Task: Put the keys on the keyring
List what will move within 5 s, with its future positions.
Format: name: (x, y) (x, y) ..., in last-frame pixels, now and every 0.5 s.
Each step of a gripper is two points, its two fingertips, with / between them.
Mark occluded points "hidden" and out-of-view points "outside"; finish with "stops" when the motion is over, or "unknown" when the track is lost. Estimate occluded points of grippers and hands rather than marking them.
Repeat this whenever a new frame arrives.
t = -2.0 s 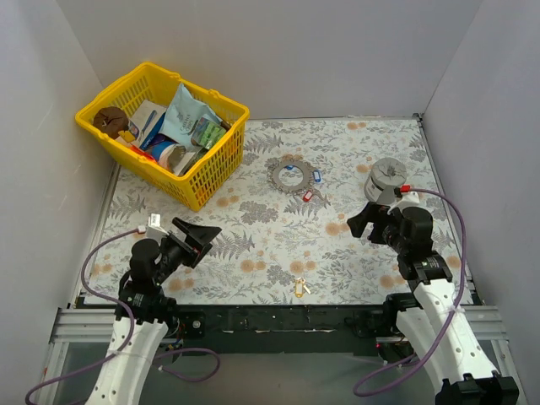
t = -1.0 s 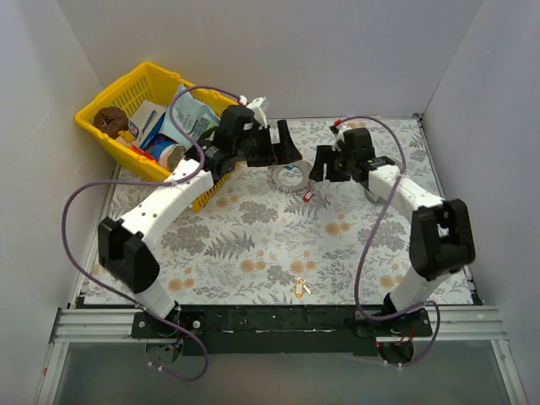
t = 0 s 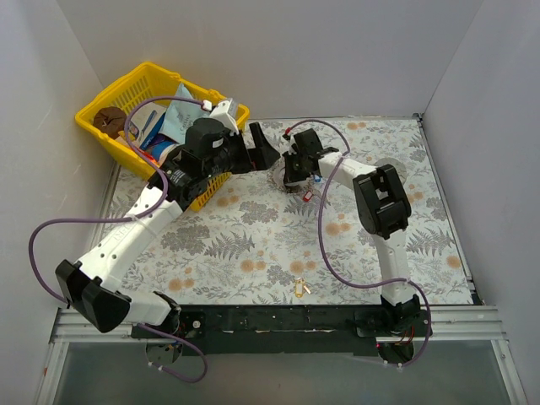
metal keyring disc: (290, 175) (283, 209) (282, 218) (283, 218) (283, 218) (283, 219) (284, 222) (286, 225) stops
key with red tag: (308, 196) (315, 206) (316, 209) (316, 209) (316, 209) hidden hidden (321, 222) stops
key with blue tag: (316, 176) hidden hidden (307, 197) (307, 197) (307, 197) (307, 201) (308, 204) hidden hidden (310, 211)
robot's left gripper: (250, 157)/(279, 153) (247, 158)/(275, 154) (258, 177)/(286, 172) (275, 206)/(303, 207) (266, 221)/(291, 221) (248, 217)/(273, 214) (247, 215)/(273, 213) (249, 212)/(276, 211) (248, 221)/(275, 216) (242, 234)/(267, 223) (251, 230)/(271, 220)
robot's right gripper: (285, 183)/(285, 183) (283, 221)/(283, 221) (296, 199)/(307, 198) (322, 212)/(341, 212) (314, 223)/(328, 223) (302, 220)/(310, 219) (304, 230)/(308, 230) (301, 220)/(315, 217) (296, 222)/(311, 219) (286, 215)/(301, 212) (300, 208)/(316, 208)

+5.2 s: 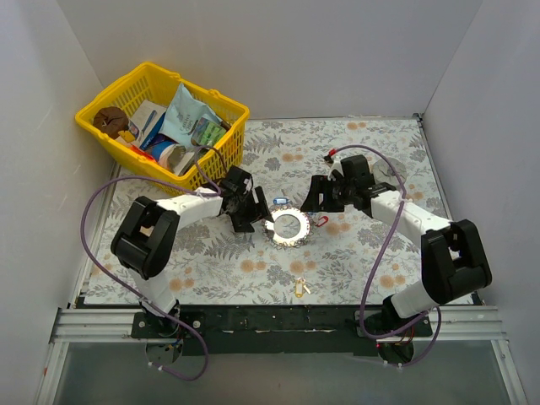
metal keyring disc: (287, 226) (287, 226) (287, 226) (283, 231) (279, 235) (279, 235) (279, 235) (281, 233) (283, 230) stops
key with red tag: (321, 222) (321, 222) (320, 225) (316, 243) (303, 260) (303, 260) (303, 260) (303, 260) (300, 260) stops
key with blue tag: (281, 201) (281, 201) (281, 201) (288, 204) (296, 210) (296, 211) (296, 211) (298, 211) (301, 211) (304, 211) hidden
key with blue tag: (310, 211) hidden (309, 207) hidden hidden (307, 238) stops
robot's left gripper: (254, 230)/(272, 221) (261, 225)/(270, 222) (263, 225)/(266, 224) (262, 220)/(265, 219) (257, 211)/(272, 208) (244, 222)/(263, 217) (247, 243)/(264, 236) (257, 241)/(270, 235) (261, 233)/(274, 228) (248, 227)/(266, 223) (245, 227)/(260, 224)
robot's right gripper: (301, 209)/(317, 209) (302, 212)/(318, 212) (305, 217)/(315, 217) (302, 237)/(306, 237) (294, 243)/(306, 241) (303, 218)/(316, 217) (297, 223)/(308, 223) (298, 233)/(308, 233) (297, 235)/(306, 235) (299, 233)/(312, 232) (296, 229)/(306, 227)

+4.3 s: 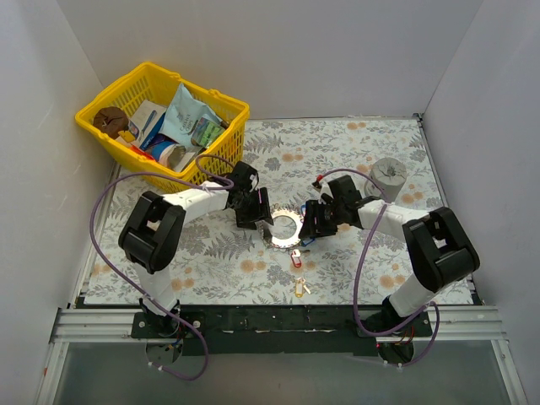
robot's left gripper: (256, 228)/(272, 223) (245, 224)/(262, 221) (257, 231)/(272, 231) (270, 239)/(283, 240) (276, 247)/(286, 249) (273, 244)/(281, 246) (270, 241)/(278, 243) (273, 216)/(282, 217) (271, 219)/(281, 220) (267, 228)/(277, 229) (269, 233)/(278, 234)
robot's right gripper: (299, 236)/(309, 236) (298, 228)/(311, 227) (295, 229)/(305, 228) (296, 232)/(296, 232) (293, 237)/(293, 237) (292, 237)/(292, 237) (292, 237)/(292, 237) (291, 238)/(291, 238) (295, 232)/(295, 232) (295, 224)/(295, 224) (296, 228)/(296, 228)

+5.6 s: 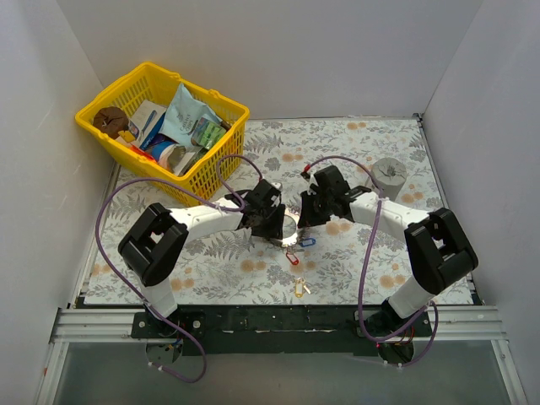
robot's left gripper: (269, 236)/(281, 237) (277, 222)/(292, 224) (290, 227)/(302, 228) (300, 222)/(309, 222) (302, 223)/(306, 223) (304, 223)/(306, 223) (300, 223)/(307, 224) (302, 224)/(308, 224) (302, 227)/(308, 227) stops
robot's right gripper: (299, 225)/(299, 225) (316, 209)/(318, 210) (308, 216)/(320, 217) (313, 219)/(321, 220) (317, 222)/(326, 224) stops

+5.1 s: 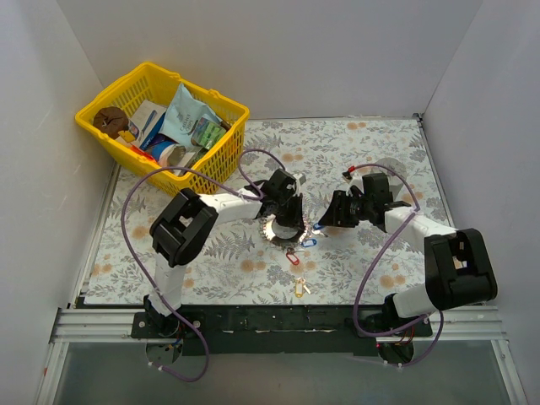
robot's left gripper: (303, 228)/(304, 228) (299, 224)/(304, 225) (300, 229)/(309, 230) (306, 228)/(311, 229) (306, 227)/(313, 227) (306, 225)/(316, 225) (311, 230)/(314, 230) (307, 227)/(316, 229) (296, 221)/(306, 224) (286, 212)/(298, 216) (281, 218)/(293, 222)
robot's right gripper: (319, 222)/(327, 223) (319, 217)/(326, 217) (319, 218)/(327, 217) (319, 219)/(327, 218) (319, 219)/(327, 218) (319, 219)/(327, 218) (320, 219)/(327, 218) (320, 219)/(328, 218) (320, 223)/(328, 222) (312, 231)/(319, 232) (310, 233)/(316, 235)

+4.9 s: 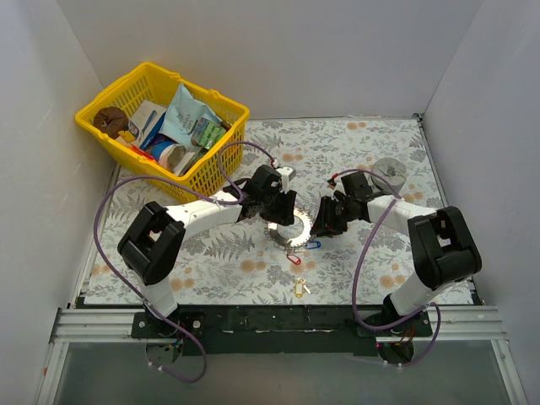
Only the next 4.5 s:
robot's left gripper: (281, 218)/(293, 222) (281, 219)/(293, 223) (281, 220)/(293, 224) (281, 220)/(293, 224) (279, 223)/(291, 227) (281, 225)/(293, 228) (305, 222)/(315, 223) (306, 226)/(315, 227) (309, 228)/(315, 228) (313, 227)/(316, 227)
robot's right gripper: (310, 232)/(316, 234) (309, 234)/(314, 236) (312, 231)/(317, 233) (312, 228)/(315, 230) (308, 218)/(313, 220) (313, 206)/(325, 203) (319, 211)/(329, 208) (323, 215)/(330, 215) stops

